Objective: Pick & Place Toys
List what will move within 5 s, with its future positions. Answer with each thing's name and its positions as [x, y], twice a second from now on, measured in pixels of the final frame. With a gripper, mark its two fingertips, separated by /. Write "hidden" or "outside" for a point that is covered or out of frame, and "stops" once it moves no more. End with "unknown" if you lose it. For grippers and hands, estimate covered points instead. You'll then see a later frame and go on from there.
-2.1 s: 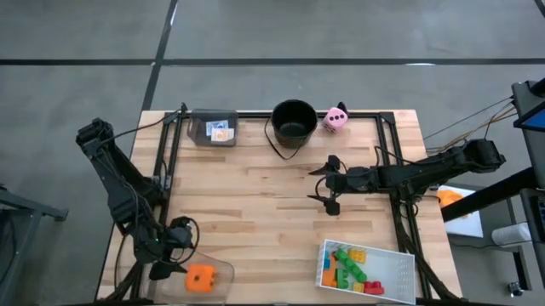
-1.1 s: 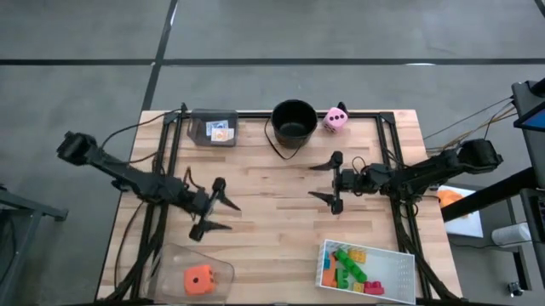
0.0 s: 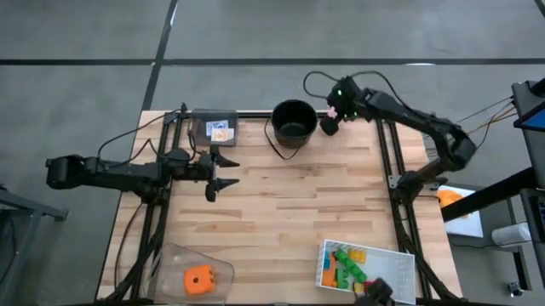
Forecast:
pink die: [335, 120] [335, 120] [335, 120] [334, 122] [334, 127] [329, 144] [301, 184] [279, 207] [269, 211] stops
robot's left gripper: [240, 166]/[240, 181] [240, 167]/[240, 181] [240, 167]/[240, 182] [240, 167]/[240, 181] [240, 167]/[240, 181] [240, 167]/[240, 181] [240, 172]/[238, 186] [240, 180]/[236, 194] [240, 183]/[237, 196] [244, 193]/[237, 217] [263, 195]/[258, 220]
robot's right gripper: [324, 121]/[336, 110] [329, 118]/[341, 107] [329, 124]/[339, 113] [333, 121]/[336, 117] [337, 122]/[337, 122] [330, 140]/[330, 139] [313, 173]/[313, 173] [281, 212]/[281, 212] [279, 207]/[279, 207] [277, 204]/[277, 203] [273, 202]/[273, 201]

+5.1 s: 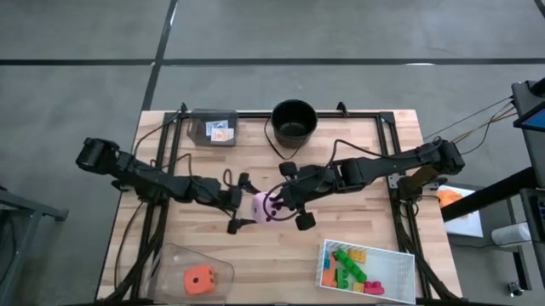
pink die: [267, 208] [273, 205] [273, 203] [267, 213] [233, 243] [190, 263] [193, 257] [195, 252] [193, 247] [223, 208] [234, 212]
orange die: [198, 280] [198, 280] [198, 280] [198, 280] [198, 280] [198, 279] [197, 278] [196, 279] [197, 273] [208, 258] [207, 257]
clear plastic container: [190, 278] [190, 278] [190, 278] [190, 278] [190, 278] [190, 278] [189, 278] [189, 277] [192, 275] [196, 266] [196, 265]
robot's left gripper: [267, 196]/[263, 221] [273, 198]/[271, 213] [272, 202]/[271, 212] [269, 210]/[267, 218] [231, 241]/[226, 247] [190, 262]/[183, 267] [187, 260]/[182, 265] [187, 258]/[176, 269] [190, 251]/[180, 263] [189, 252]/[182, 259] [200, 234]/[197, 241]
robot's right gripper: [272, 201]/[271, 200] [270, 201]/[270, 201] [271, 201]/[271, 201] [272, 199]/[270, 193] [284, 213]/[278, 196] [288, 217]/[282, 200] [289, 218]/[283, 201] [290, 220]/[284, 204] [290, 220]/[284, 204] [291, 223]/[284, 207] [272, 230]/[267, 215]

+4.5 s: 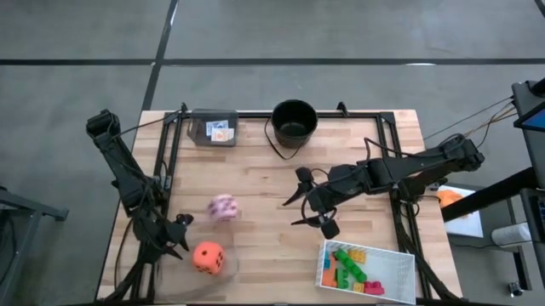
pink die: [223, 208] [234, 212] [246, 216] [257, 219] [250, 216] [244, 211] [244, 210] [245, 209] [246, 208] [239, 222] [226, 246]
robot's left gripper: [189, 252]/[182, 259] [200, 234]/[197, 241] [207, 216]/[206, 223] [212, 209]/[212, 216] [220, 193]/[221, 200] [220, 192]/[222, 199] [218, 187]/[220, 194] stops
robot's right gripper: [291, 223]/[284, 207] [272, 230]/[267, 215] [281, 224]/[278, 210] [279, 237]/[275, 223] [268, 230]/[265, 216] [257, 224]/[253, 211] [251, 221]/[248, 209] [247, 216]/[245, 205] [251, 209]/[250, 209] [253, 212]/[253, 212] [240, 247]/[240, 247]

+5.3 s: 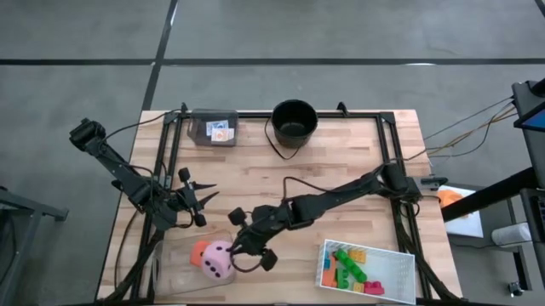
pink die: [218, 260] [218, 254] [218, 248] [218, 245] stops
robot's left gripper: [217, 185]/[219, 191] [217, 185]/[219, 191] [217, 185]/[219, 191] [220, 191]/[222, 198] [217, 229]/[213, 236] [206, 210]/[203, 217] [212, 198]/[210, 205] [214, 193]/[211, 199] [216, 198]/[213, 204] [218, 187]/[216, 194] [218, 187]/[217, 193]
robot's right gripper: [230, 253]/[230, 253] [227, 250]/[227, 250] [232, 258]/[225, 246] [237, 261]/[224, 246] [260, 248]/[248, 231] [302, 202]/[299, 183] [337, 199]/[332, 182] [343, 191]/[339, 174] [342, 187]/[341, 172] [343, 177]/[345, 162] [344, 172]/[346, 157]

